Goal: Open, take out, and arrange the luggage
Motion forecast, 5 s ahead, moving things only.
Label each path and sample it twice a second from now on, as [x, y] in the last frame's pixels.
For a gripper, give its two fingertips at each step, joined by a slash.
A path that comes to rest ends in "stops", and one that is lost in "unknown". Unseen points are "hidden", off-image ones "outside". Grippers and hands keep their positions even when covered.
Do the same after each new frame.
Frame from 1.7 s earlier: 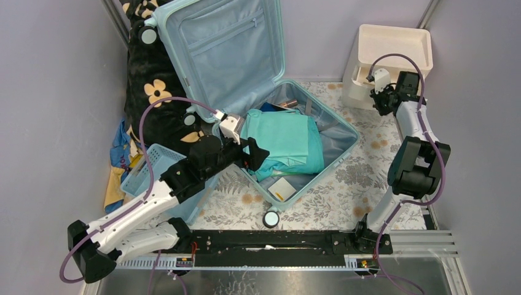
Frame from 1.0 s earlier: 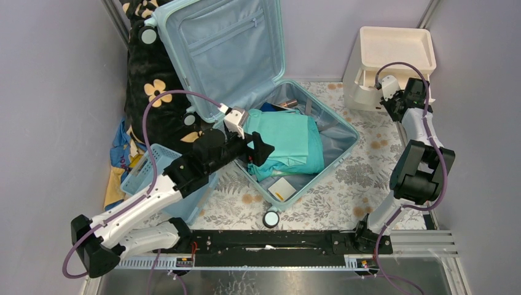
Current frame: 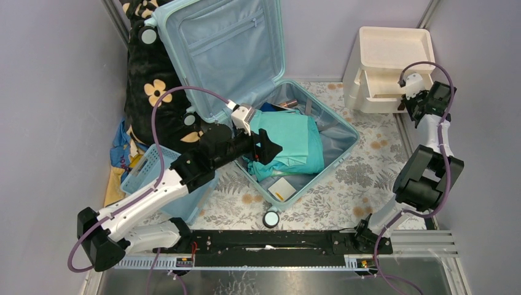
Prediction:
cream drawer with brown handle: [395, 93] [392, 91] [390, 89] [389, 88] [384, 87] [377, 86] [377, 85] [381, 80] stops
robot's right gripper: [412, 110]/[415, 108] [399, 110]/[402, 110] [386, 110]/[392, 110] [381, 107]/[385, 108] [371, 103]/[376, 105] [357, 100]/[358, 100] [374, 97]/[378, 96] [384, 92]/[385, 92] [384, 81]/[389, 81] [372, 97]/[380, 97] [368, 101]/[376, 102]

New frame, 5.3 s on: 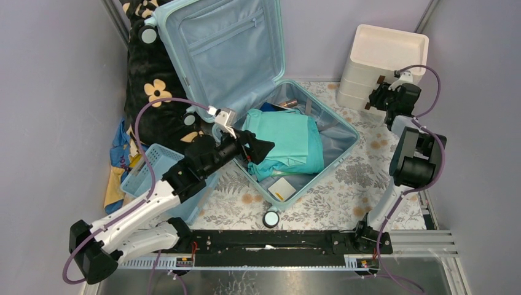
robot's left gripper: [257, 135]/[274, 143] [258, 135]/[276, 142] [258, 135]/[276, 142] [259, 136]/[275, 144] [261, 138]/[276, 147] [273, 122]/[291, 131] [269, 105]/[287, 111] [274, 98]/[289, 102] [265, 111]/[280, 118] [260, 106]/[272, 108] [259, 119]/[270, 121]
robot's right gripper: [370, 96]/[378, 97] [369, 94]/[375, 95] [373, 94]/[373, 94] [371, 111]/[371, 111] [363, 115]/[380, 113] [343, 133]/[351, 126] [343, 135]/[352, 126] [348, 132]/[356, 121] [327, 155]/[329, 138] [296, 104]/[303, 98] [286, 124]/[292, 122]

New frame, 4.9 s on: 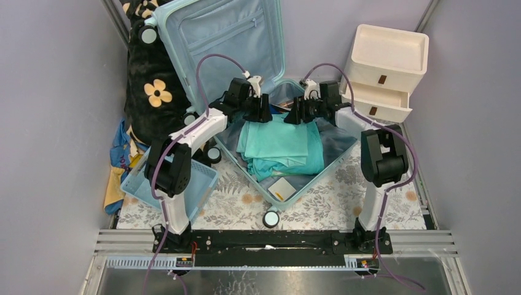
small brown case: [287, 104] [287, 104] [287, 104] [287, 104] hidden hidden hidden [289, 99] [307, 93] [331, 86] [341, 88]
robot's left gripper: [259, 116]/[270, 117] [258, 128]/[269, 130] [256, 124]/[269, 126] [243, 112]/[259, 114] [236, 117]/[252, 119] [234, 118]/[250, 120] [234, 117]/[250, 119] [239, 114]/[254, 116] [242, 108]/[257, 111] [246, 110]/[260, 113] [250, 111]/[263, 113]
robot's right gripper: [285, 123]/[291, 121] [286, 131]/[293, 127] [285, 101]/[293, 95] [287, 102]/[289, 93] [289, 111]/[289, 101] [287, 109]/[287, 103] [290, 110]/[290, 103] [295, 106]/[296, 99] [303, 102]/[305, 94] [356, 94]/[361, 88] [367, 100]/[372, 94]

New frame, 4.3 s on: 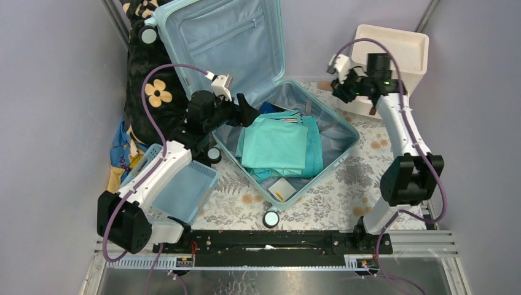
small brown case: [327, 86] [337, 87] [348, 89] [358, 90] [360, 92] [361, 92] [361, 88] hidden hidden hidden hidden
robot's right gripper: [333, 94]/[337, 87] [369, 99]/[374, 93] [366, 101]/[376, 91] [363, 99]/[376, 87] [358, 119]/[365, 111] [369, 122]/[369, 121] [374, 103]/[374, 103] [373, 95]/[373, 95] [374, 93]/[374, 93] [370, 97]/[372, 96] [296, 104]/[301, 99]

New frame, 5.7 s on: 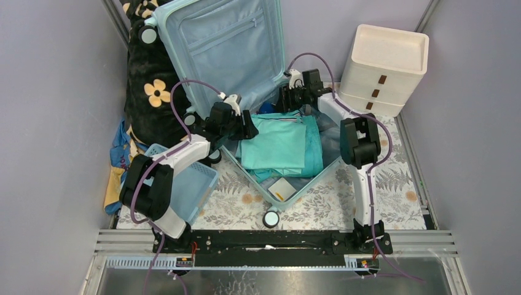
folded teal clothing: [280, 147] [283, 152] [284, 159] stops
white and yellow box: [282, 190] [281, 195] [279, 203] stops
dark blue pouch: [271, 108] [276, 112] [280, 119] stops
robot's left gripper: [244, 131]/[256, 131] [242, 133]/[256, 133] [246, 125]/[261, 126] [251, 113]/[266, 113] [252, 131]/[266, 131] [250, 142]/[266, 144] [253, 141]/[269, 142] [244, 125]/[258, 122] [249, 138]/[263, 134] [263, 142]/[265, 141] [259, 142]/[269, 140]
robot's right gripper: [274, 111]/[281, 108] [283, 120]/[284, 120] [285, 129]/[288, 128] [290, 123]/[298, 117] [304, 143]/[312, 135] [304, 129]/[313, 121] [290, 147]/[293, 144] [298, 147]/[300, 145] [301, 146]/[303, 145] [302, 147]/[304, 145] [304, 140]/[309, 134]

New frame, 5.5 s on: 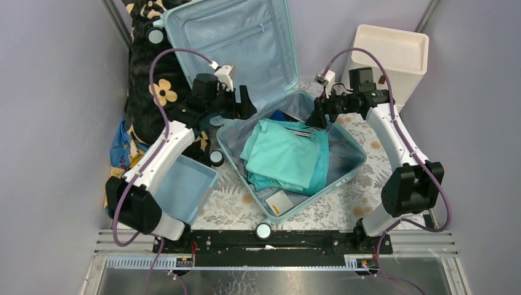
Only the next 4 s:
folded teal clothing: [286, 157] [286, 157] [286, 157] [284, 159] [281, 162] [280, 168] stops
dark blue pouch: [280, 117] [280, 117] [280, 117] [278, 120] [275, 122] stops
robot's left gripper: [238, 108]/[256, 110] [214, 98]/[235, 98] [228, 102]/[244, 96] [237, 103]/[252, 95] [251, 110]/[266, 108] [262, 115]/[276, 117] [262, 118]/[273, 123] [258, 115]/[270, 122] [256, 107]/[269, 116]
robot's right gripper: [305, 123]/[312, 114] [299, 114]/[306, 105] [297, 117]/[305, 109] [290, 127]/[291, 125] [280, 132]/[280, 132] [280, 143]/[280, 141] [278, 148]/[277, 144] [281, 145]/[281, 134] [296, 132]/[298, 124]

